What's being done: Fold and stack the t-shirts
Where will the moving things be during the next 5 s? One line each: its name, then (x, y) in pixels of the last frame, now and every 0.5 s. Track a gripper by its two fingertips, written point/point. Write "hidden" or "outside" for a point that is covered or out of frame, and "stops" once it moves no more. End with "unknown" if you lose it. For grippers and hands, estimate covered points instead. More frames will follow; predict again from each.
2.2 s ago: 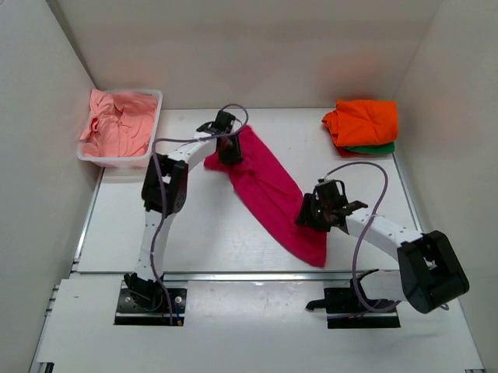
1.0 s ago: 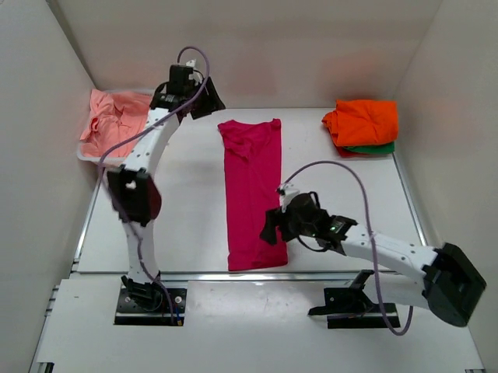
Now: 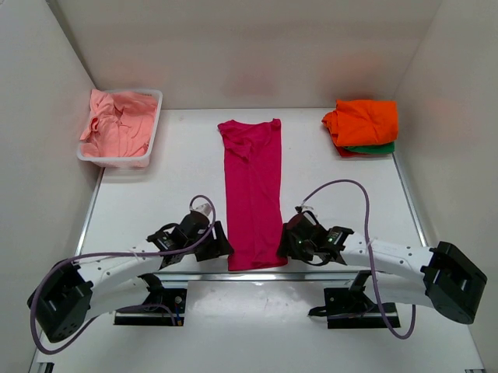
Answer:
magenta t-shirt: (253, 193) (253, 193) (252, 200) (252, 192) (252, 182) (252, 179) stops
robot's left gripper: (219, 256)/(235, 251) (239, 266)/(242, 265) (232, 275)/(232, 275) (234, 249)/(234, 249) (230, 210)/(230, 210) (227, 194)/(229, 193) (228, 186)/(232, 184) (222, 172)/(228, 169) (215, 202)/(228, 195) (214, 220)/(226, 211) (222, 218)/(232, 210)
robot's right gripper: (278, 254)/(290, 255) (280, 260)/(280, 260) (279, 271)/(279, 271) (277, 251)/(277, 251) (278, 205)/(278, 205) (274, 190)/(274, 190) (277, 182)/(277, 182) (269, 164)/(284, 168) (287, 185)/(300, 188) (276, 213)/(290, 217) (275, 214)/(284, 218)

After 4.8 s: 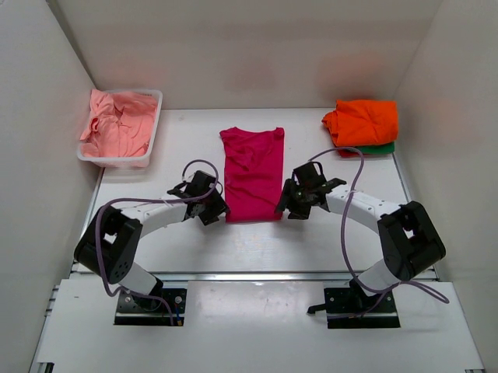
magenta t-shirt: (253, 176) (253, 176) (250, 198) (249, 204) (249, 193) (250, 186) (246, 180) (248, 170) (251, 166) stops
robot's left gripper: (218, 218)/(230, 209) (230, 214)/(230, 214) (222, 242)/(222, 242) (221, 236)/(221, 236) (220, 197)/(220, 197) (224, 171)/(224, 171) (215, 161)/(215, 161) (221, 155)/(225, 148) (224, 142)/(227, 134) (232, 167)/(236, 161) (227, 175)/(231, 169)
robot's right gripper: (276, 212)/(286, 216) (277, 219)/(277, 219) (280, 244)/(280, 244) (284, 236)/(284, 236) (279, 185)/(279, 185) (278, 162)/(278, 162) (267, 156)/(267, 156) (269, 149)/(269, 149) (274, 146)/(275, 147) (269, 121)/(275, 124) (235, 149)/(235, 149)

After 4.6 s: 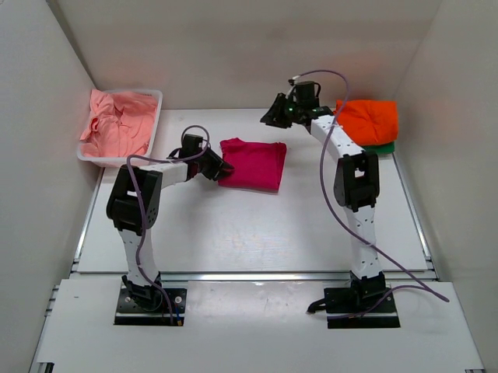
magenta t-shirt: (251, 166) (251, 166) (251, 166) (251, 166) (254, 166) (255, 166) (255, 166) (254, 167) (254, 167) (281, 147) (308, 141)
robot's left gripper: (229, 172)/(233, 166) (226, 177)/(229, 171) (223, 180)/(227, 174) (226, 155)/(230, 148) (242, 164)/(246, 158) (242, 166)/(246, 160) (242, 167)/(245, 161) (242, 168)/(245, 162) (241, 168)/(244, 162) (231, 152)/(233, 144) (231, 156)/(234, 149)
robot's right gripper: (261, 121)/(264, 122) (235, 151)/(235, 151) (249, 142)/(250, 142) (280, 117)/(295, 123) (264, 168)/(285, 174) (271, 165)/(292, 171) (272, 164)/(294, 169) (260, 162)/(273, 170) (270, 168)/(270, 168) (299, 141)/(299, 141) (318, 127)/(319, 127)

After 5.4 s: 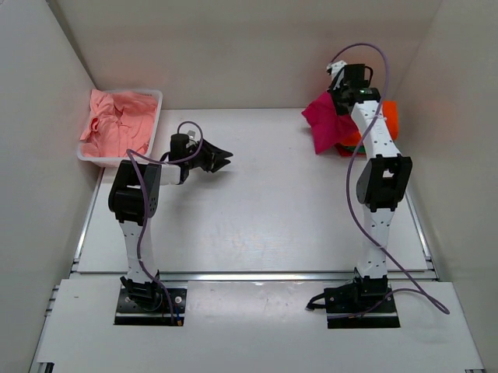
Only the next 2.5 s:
magenta t-shirt: (331, 122) (351, 111) (359, 113) (363, 117) stops
robot's left gripper: (229, 160)/(232, 153) (228, 162)/(230, 154) (228, 163)/(230, 155) (228, 163)/(230, 155) (229, 167)/(235, 149) (203, 170)/(222, 158)
robot's right gripper: (340, 108)/(341, 108) (359, 99)/(360, 99) (378, 96)/(379, 96) (375, 118)/(376, 118) (373, 110)/(400, 108) (333, 134)/(363, 136)

